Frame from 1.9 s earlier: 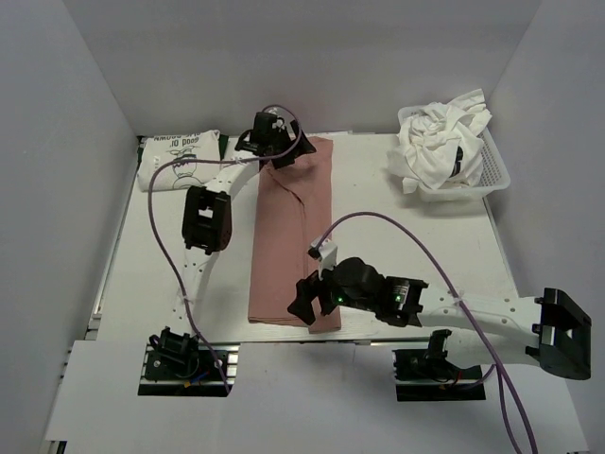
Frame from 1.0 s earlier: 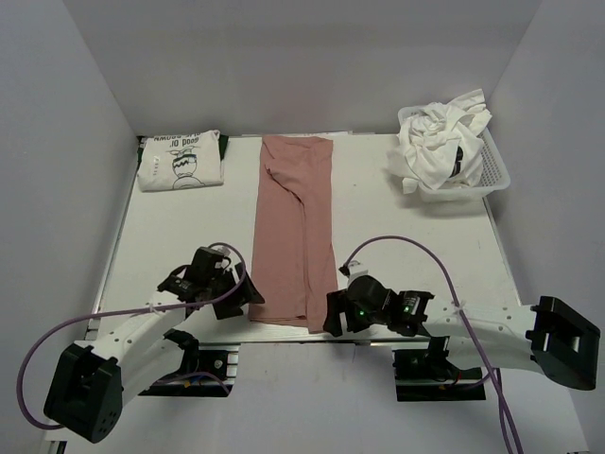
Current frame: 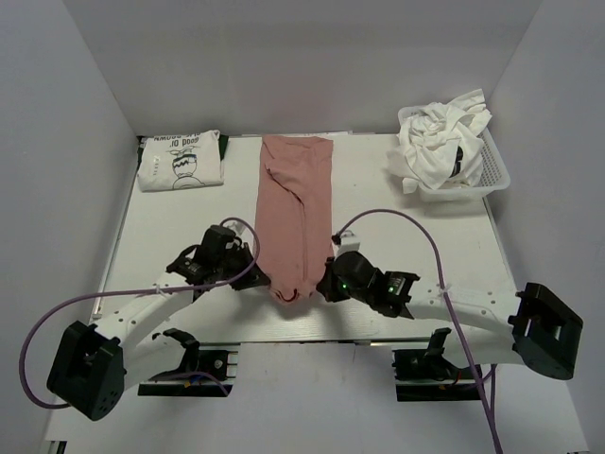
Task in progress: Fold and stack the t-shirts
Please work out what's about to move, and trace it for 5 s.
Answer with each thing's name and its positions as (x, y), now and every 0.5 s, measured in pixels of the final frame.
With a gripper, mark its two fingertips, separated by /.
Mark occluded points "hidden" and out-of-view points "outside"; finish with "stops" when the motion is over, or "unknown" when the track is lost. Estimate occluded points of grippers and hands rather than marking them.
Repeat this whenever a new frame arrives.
pink t-shirt: (295, 219) (296, 204) (296, 196) (296, 194) (296, 194) (296, 195) (297, 197) (297, 217) (294, 212) (294, 200) (293, 193)
robot's left gripper: (269, 281)/(269, 281) (274, 213)/(274, 213) (257, 205)/(275, 196) (239, 218)/(266, 205) (243, 243)/(262, 234) (253, 244)/(264, 239) (261, 248)/(261, 248) (258, 258)/(258, 258) (258, 228)/(258, 228) (252, 175)/(252, 175) (255, 156)/(258, 154)
robot's right gripper: (319, 285)/(319, 285) (322, 219)/(322, 219) (319, 196)/(319, 196) (309, 208)/(334, 208) (320, 240)/(336, 243) (324, 244)/(327, 245) (327, 247)/(328, 247) (334, 264)/(334, 264) (332, 234)/(332, 234) (331, 181)/(331, 181) (324, 158)/(330, 160)

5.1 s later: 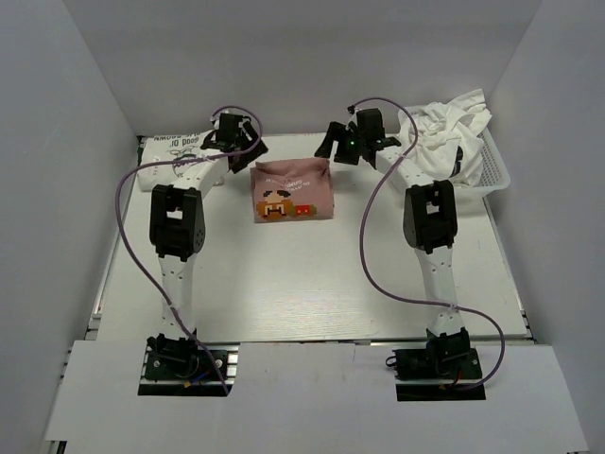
pink t-shirt: (292, 191) (292, 191) (293, 202) (295, 251) (294, 250) (291, 249) (287, 248) (282, 243) (282, 243) (279, 234) (253, 198)
robot's left gripper: (246, 163)/(265, 149) (248, 178)/(270, 162) (262, 207)/(283, 193) (245, 240)/(272, 229) (253, 223)/(269, 218) (257, 219)/(257, 219) (249, 220)/(250, 220) (221, 228)/(249, 216) (237, 245)/(258, 239) (251, 233)/(252, 233) (231, 162)/(232, 162)
robot's right gripper: (316, 152)/(334, 157) (309, 161)/(329, 160) (303, 212)/(319, 215) (310, 267)/(331, 264) (320, 215)/(340, 216) (330, 215)/(330, 215) (323, 217)/(326, 217) (318, 203)/(344, 204) (327, 231)/(353, 230) (328, 231)/(352, 227) (338, 226)/(364, 220)

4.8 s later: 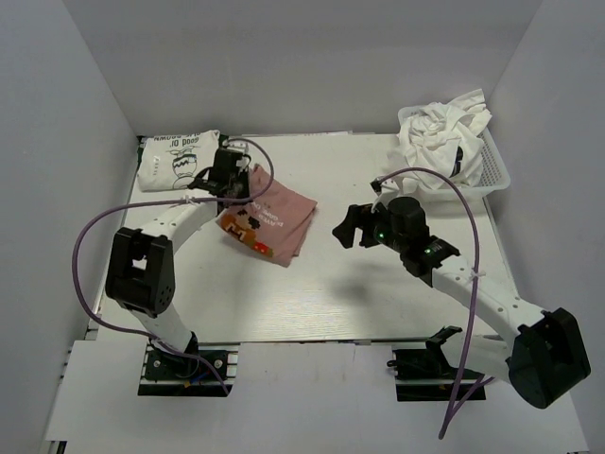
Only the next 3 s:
pink t-shirt: (268, 217) (235, 174) (206, 157) (192, 157) (186, 157) stops
robot's left gripper: (244, 196)/(245, 196) (213, 142)/(213, 142) (181, 122)/(181, 122) (161, 139)/(161, 139) (139, 164)/(163, 151) (142, 153)/(167, 133) (221, 253)/(246, 240)
robot's right gripper: (334, 229)/(359, 224) (344, 221)/(371, 215) (344, 224)/(371, 218) (340, 221)/(367, 214) (336, 219)/(363, 213) (339, 213)/(365, 209) (358, 237)/(385, 240)

